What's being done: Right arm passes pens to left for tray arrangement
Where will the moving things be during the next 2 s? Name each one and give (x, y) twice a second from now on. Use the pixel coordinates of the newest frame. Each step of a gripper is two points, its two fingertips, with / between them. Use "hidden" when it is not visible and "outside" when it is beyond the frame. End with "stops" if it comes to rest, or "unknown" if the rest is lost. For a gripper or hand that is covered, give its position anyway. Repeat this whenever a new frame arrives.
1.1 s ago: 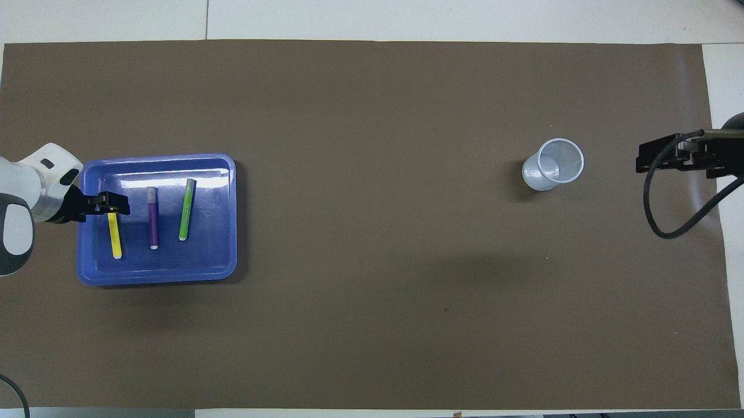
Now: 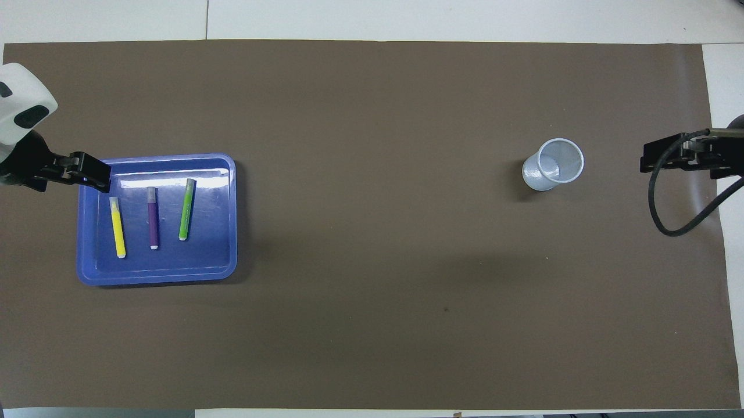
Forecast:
robot's left gripper: (89, 204)/(24, 205) (94, 203)/(29, 208) (87, 197)/(20, 203) (87, 191)/(20, 197) (82, 187)/(15, 194)

